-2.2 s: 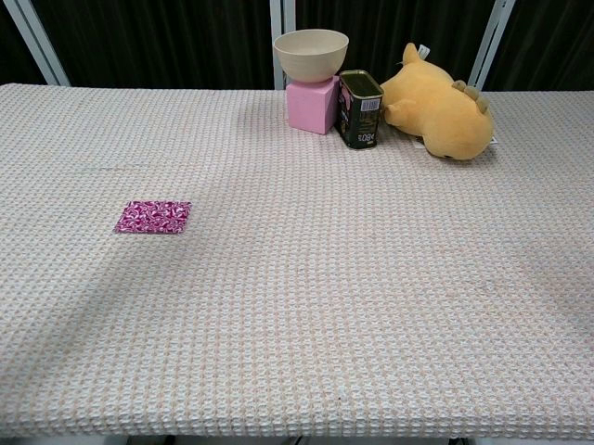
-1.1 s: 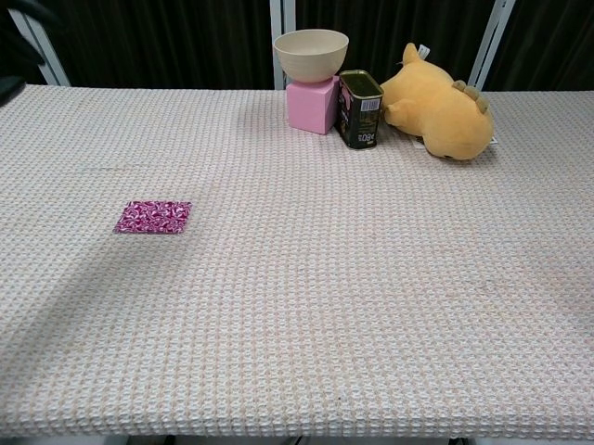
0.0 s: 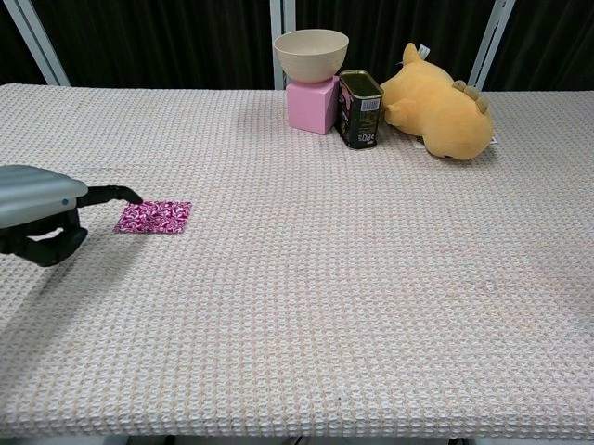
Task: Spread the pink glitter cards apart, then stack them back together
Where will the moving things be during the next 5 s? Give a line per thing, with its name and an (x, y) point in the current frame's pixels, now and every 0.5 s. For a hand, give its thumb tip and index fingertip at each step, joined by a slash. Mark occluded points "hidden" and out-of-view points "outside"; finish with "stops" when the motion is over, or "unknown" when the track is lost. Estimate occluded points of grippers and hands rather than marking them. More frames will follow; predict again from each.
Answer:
pink glitter card: (153, 217) (154, 221) (153, 241) (150, 266) (148, 274) stops
pink glitter card: (153, 217) (154, 219) (154, 219) (154, 218) (154, 219) (151, 219) (126, 219) (80, 217) (76, 216) (76, 216) (66, 214)
gray and black robot hand: (86, 231)/(142, 202) (97, 238)/(152, 215) (92, 261)/(151, 239) (85, 278)/(147, 263) (97, 257)/(152, 248) (111, 225)/(158, 217) (85, 225)/(134, 217) (31, 220)/(81, 214) (16, 210)/(66, 205) (43, 210)/(96, 201) (41, 220)/(92, 211)

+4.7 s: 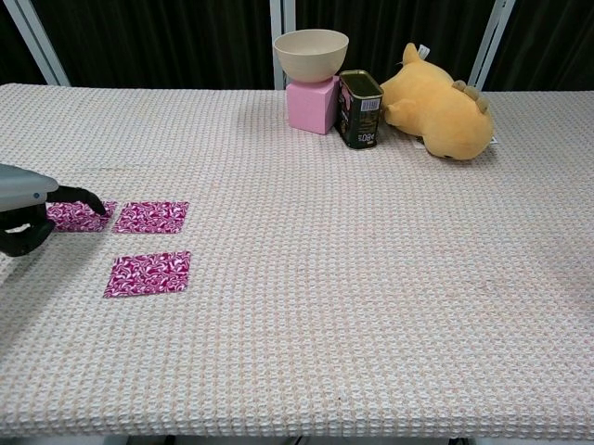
pink glitter card: (75, 216) (59, 212) stops
pink glitter card: (151, 217) (151, 217) (151, 217) (151, 217) (151, 217) (151, 217) (151, 217) (149, 215) (148, 211) (125, 227) (134, 239)
gray and black robot hand: (53, 222)/(104, 214) (33, 218)/(84, 210) (81, 210)/(122, 164) (154, 197)/(161, 163) (167, 216)/(167, 178) (155, 230)/(165, 188) (146, 235)/(157, 201) (139, 231)/(156, 197) (136, 226)/(157, 193) (115, 247)/(135, 207) (130, 261)/(135, 221)

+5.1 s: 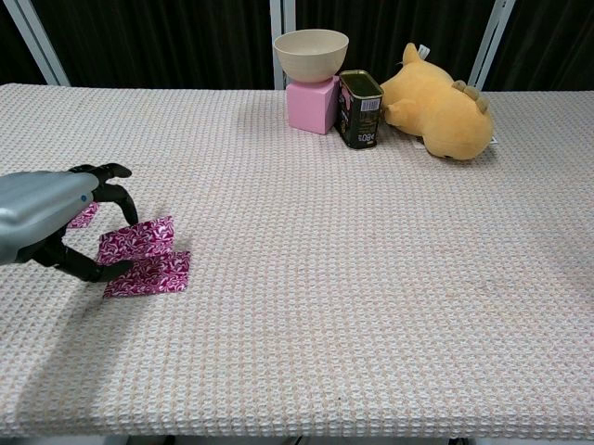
pink glitter card: (135, 241) (130, 263) (136, 273) (149, 270) stops
gray and black robot hand: (133, 263)/(135, 224) (128, 284)/(126, 247) (135, 291)/(134, 254) (145, 291)/(148, 252) (143, 293)/(153, 245) (119, 265)/(134, 206) (63, 190)/(73, 130) (40, 217)/(70, 157) (31, 231)/(70, 179) (38, 233)/(73, 192) (45, 231)/(80, 194)

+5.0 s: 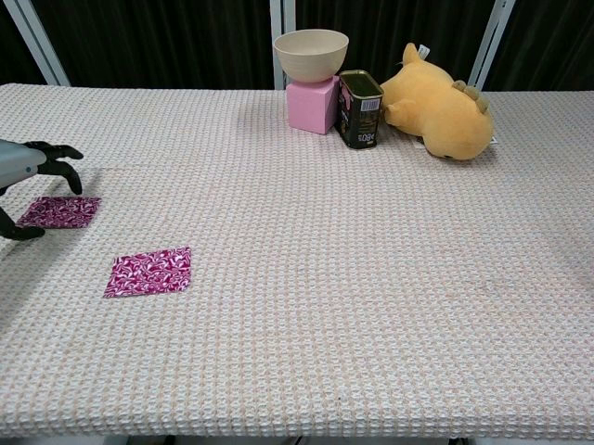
pink glitter card: (59, 212) (60, 212) (60, 211) (77, 210) (103, 232) (120, 246) (127, 252) (144, 257) (150, 263) (154, 268) (154, 268)
gray and black robot hand: (45, 231)/(80, 194) (53, 229)/(81, 197) (52, 227)/(78, 196) (66, 226)/(93, 196) (91, 250)/(120, 216) (109, 268)/(135, 229) (120, 274)/(138, 234) (140, 279)/(151, 241) (146, 284)/(158, 243) (153, 288)/(167, 232) (154, 294)/(173, 226)

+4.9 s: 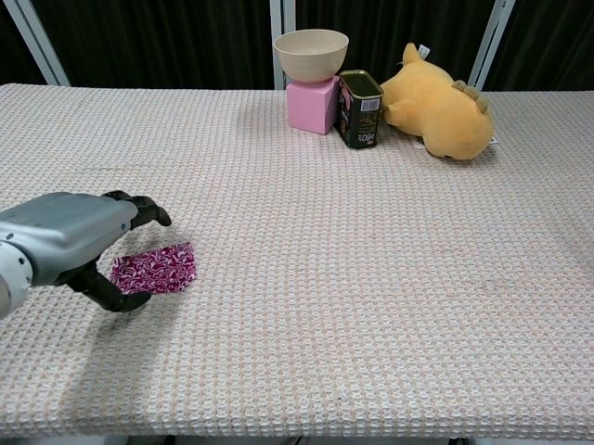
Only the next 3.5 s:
gray and black robot hand: (151, 294)/(170, 225) (164, 297)/(184, 230) (163, 296)/(176, 247) (159, 296)/(172, 253) (154, 299)/(177, 247) (146, 268)/(173, 188) outside outside

